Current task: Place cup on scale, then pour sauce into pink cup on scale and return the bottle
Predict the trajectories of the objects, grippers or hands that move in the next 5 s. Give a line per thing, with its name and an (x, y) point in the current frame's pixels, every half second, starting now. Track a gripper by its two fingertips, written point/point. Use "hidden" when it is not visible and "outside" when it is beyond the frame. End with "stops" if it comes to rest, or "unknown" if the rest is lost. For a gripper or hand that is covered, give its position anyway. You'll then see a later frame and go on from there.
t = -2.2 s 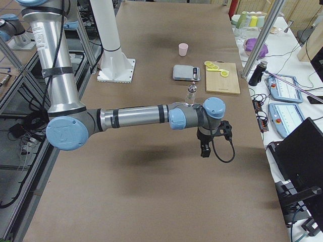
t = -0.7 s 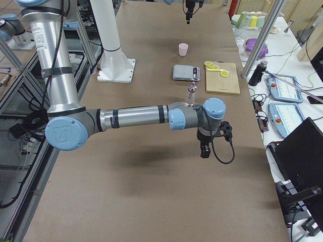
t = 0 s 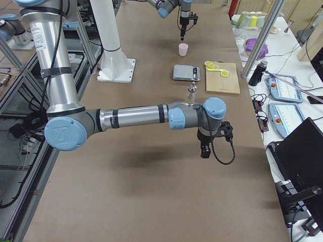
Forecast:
pink cup: (183, 49) (183, 49) (183, 49) (183, 49) (183, 49) (184, 50) (185, 50) (186, 50) (187, 54) (188, 57) (187, 60)
robot's left gripper: (182, 38)/(181, 43) (182, 43)/(180, 47) (181, 43)/(180, 47) (182, 45)/(181, 48) (182, 46)/(182, 49) (182, 48)/(182, 49) (183, 48)/(183, 48) (184, 48)/(184, 48) (185, 49)/(185, 50) (185, 55)/(185, 55) (185, 58)/(185, 58)
robot's right gripper: (200, 140)/(203, 156) (201, 140)/(203, 157) (201, 140)/(203, 157) (201, 140)/(203, 157) (201, 141)/(203, 157) (201, 141)/(203, 157) (201, 141)/(203, 157) (202, 139)/(205, 155) (201, 124)/(206, 139) (195, 108)/(202, 122) (191, 99)/(199, 112)

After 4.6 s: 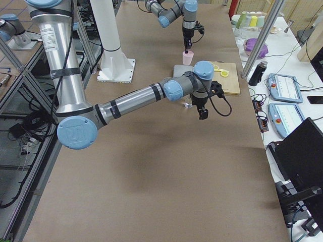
pink cup: (188, 58) (186, 61) (185, 63) (184, 65) stops
robot's left gripper: (185, 56)/(185, 56) (184, 59)/(184, 59) (182, 62)/(182, 62) (182, 63)/(182, 63) (182, 61)/(183, 64) (185, 51)/(185, 56) (189, 40)/(189, 44) (191, 35)/(191, 39) stops
robot's right gripper: (194, 105)/(201, 118) (191, 99)/(199, 111) (189, 99)/(198, 111) (188, 98)/(197, 109) (187, 97)/(196, 108) (184, 94)/(193, 105) (183, 93)/(192, 104) (182, 98)/(191, 108) (178, 98)/(186, 108) (175, 96)/(182, 105) (175, 93)/(182, 101)

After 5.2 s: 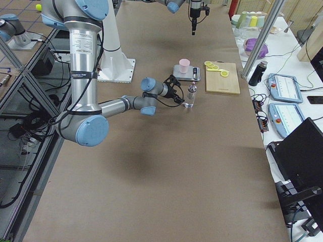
robot's right gripper: (176, 93)/(183, 101) (178, 93)/(185, 102) (179, 95)/(186, 104) (181, 96)/(188, 104) (184, 95)/(190, 103) (186, 95)/(193, 103) (187, 93)/(193, 101) (187, 93)/(194, 101) (188, 95)/(195, 104) (189, 94)/(196, 102) (191, 93)/(197, 100)

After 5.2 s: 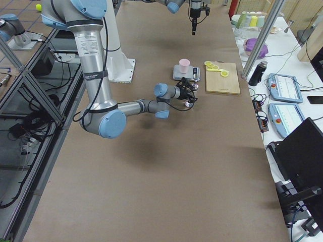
clear glass sauce bottle with metal spout: (192, 95) (194, 93) (195, 87) (196, 81) (194, 75) (190, 70) (188, 68) (189, 71) (190, 72) stops
robot's left gripper: (192, 34)/(192, 38) (192, 34)/(192, 38) (193, 32)/(193, 36) (195, 23)/(193, 27) (194, 15)/(192, 19) (190, 13)/(188, 16) (188, 12)/(185, 15) stops
robot's right gripper: (192, 93)/(197, 100) (194, 92)/(199, 98) (197, 84)/(203, 89) (197, 81)/(203, 85) (194, 76)/(200, 77) (189, 73)/(195, 72) (187, 73)/(193, 70) (188, 75)/(194, 71) (191, 76)/(196, 72) stops

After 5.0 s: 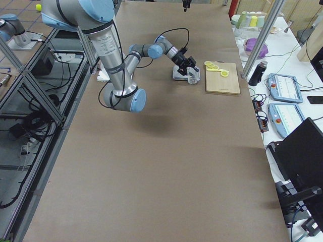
clear glass sauce bottle with metal spout: (192, 74) (191, 71) (190, 69) (190, 68) (189, 66) (187, 64) (186, 62) (187, 62) (188, 61) (188, 65) (189, 72)
robot's right gripper: (192, 78)/(198, 72) (192, 75)/(198, 70) (191, 75)/(197, 69) (191, 75)/(196, 69) (191, 74)/(196, 67) (190, 69)/(195, 62) (188, 69)/(193, 63) (188, 66)/(193, 63) (189, 64)/(194, 65) (187, 70)/(192, 74) (190, 74)/(194, 79)

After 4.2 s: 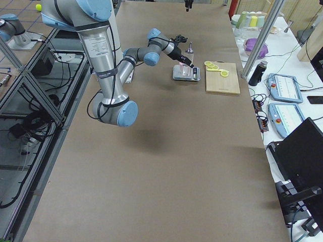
clear glass sauce bottle with metal spout: (188, 60) (189, 68) (189, 75) (189, 81) (186, 86) (184, 91) (182, 94) (181, 96) (179, 97) stops
robot's right gripper: (188, 66)/(193, 68) (188, 72)/(193, 76) (191, 75)/(195, 80) (191, 85)/(195, 91) (191, 91)/(194, 97) (186, 91)/(189, 98) (183, 93)/(186, 99) (182, 95)/(185, 101) (181, 96)/(184, 103) (180, 95)/(184, 102) (178, 90)/(183, 99)

